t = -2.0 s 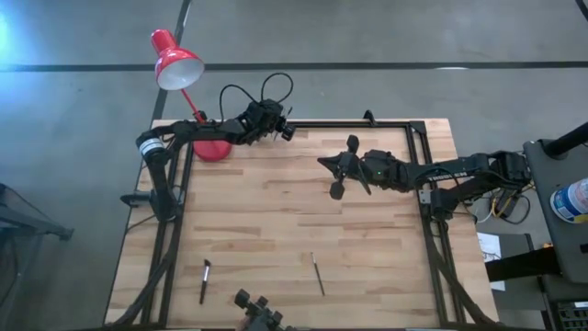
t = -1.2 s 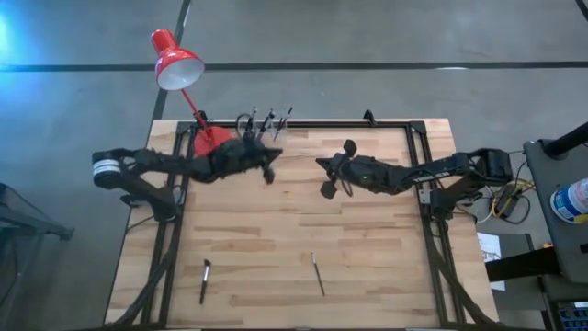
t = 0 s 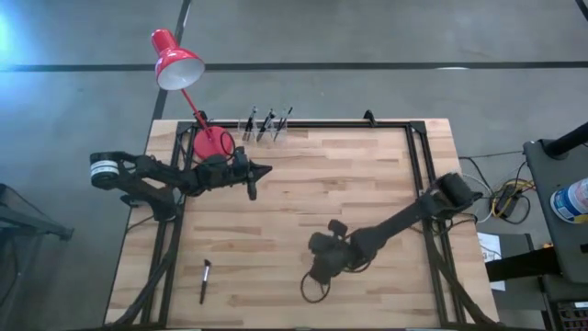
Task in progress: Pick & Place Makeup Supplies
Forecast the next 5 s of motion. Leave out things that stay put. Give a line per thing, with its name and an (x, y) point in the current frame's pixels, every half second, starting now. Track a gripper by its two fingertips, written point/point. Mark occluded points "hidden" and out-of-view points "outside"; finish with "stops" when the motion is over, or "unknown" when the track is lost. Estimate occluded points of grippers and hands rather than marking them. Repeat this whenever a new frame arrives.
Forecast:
thin makeup brush: hidden hidden (325, 272) hidden hidden (303, 213) (306, 198) (306, 188) (307, 187) (307, 189) (303, 195)
robot's left gripper: (272, 169)/(272, 169) (272, 169)/(272, 169) (272, 170)/(272, 170) (273, 176)/(273, 176) (277, 173)/(278, 176) (285, 177)/(286, 185) (292, 181)/(292, 189) (292, 181)/(292, 189) (292, 181)/(292, 189) (292, 181)/(292, 189) (298, 192)/(298, 200)
robot's right gripper: (314, 251)/(315, 248) (314, 260)/(317, 254) (315, 258)/(317, 255) (316, 259)/(316, 258) (311, 245)/(311, 245) (301, 213)/(301, 213) (306, 194)/(306, 194) (305, 187)/(305, 187) (306, 186)/(306, 186) (306, 188)/(306, 188) (302, 191)/(302, 191)

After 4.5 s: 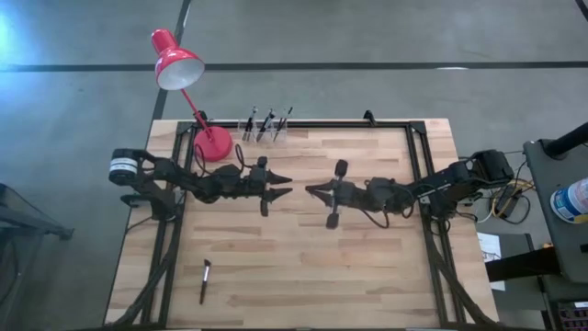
thin makeup brush: (307, 189) (303, 195) (300, 195) (301, 193) (302, 191) (294, 159) (286, 127) stops
robot's left gripper: (292, 181)/(292, 189) (298, 192)/(298, 200) (304, 192)/(303, 201) (306, 196)/(306, 198) (305, 192)/(305, 193) (295, 160)/(295, 160) (289, 117)/(289, 117) (288, 110)/(289, 111) (283, 118)/(284, 118) (282, 117)/(285, 119) (269, 151)/(269, 151)
robot's right gripper: (306, 188)/(306, 188) (302, 191)/(302, 191) (300, 191)/(300, 191) (296, 193)/(296, 193) (298, 194)/(299, 188) (316, 184)/(316, 181) (332, 177)/(332, 177) stops

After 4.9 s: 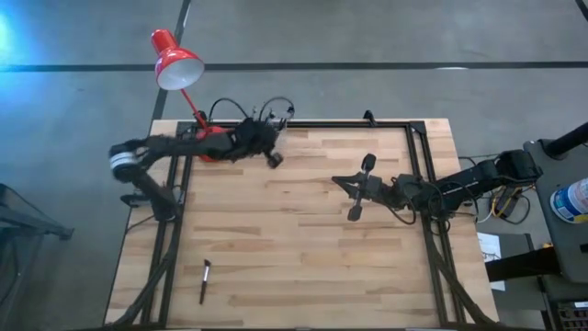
thick black and silver makeup brush: (205, 281) (205, 281) hidden hidden hidden hidden (230, 242) (277, 211) (278, 140) (279, 127) (280, 114)
robot's left gripper: (274, 138)/(275, 139) (243, 202)/(243, 202) (219, 251)/(219, 251) (209, 277)/(209, 277) (202, 272)/(208, 274) (205, 270)/(211, 273) (221, 256)/(223, 257) (274, 212)/(275, 214) (280, 142)/(281, 144) (281, 116)/(283, 117) (280, 110)/(282, 111)
robot's right gripper: (332, 178)/(332, 178) (331, 179)/(331, 179) (323, 194)/(323, 194) (320, 205)/(320, 205) stops

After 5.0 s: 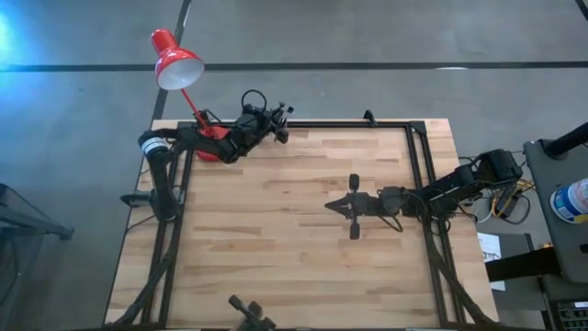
thick black and silver makeup brush: (280, 114) (282, 121) (283, 126) stops
robot's left gripper: (280, 110)/(282, 111) (279, 112)/(283, 114) (278, 122)/(281, 125) (262, 153)/(262, 154) (248, 171)/(248, 171) (241, 172)/(241, 172) (235, 173)/(235, 173) (231, 175)/(231, 175) stops
robot's right gripper: (324, 206)/(324, 206) (324, 206)/(324, 206) (325, 206)/(325, 206) (329, 203)/(329, 202) (355, 190)/(355, 190) (367, 186)/(367, 186) (375, 179)/(375, 179) stops

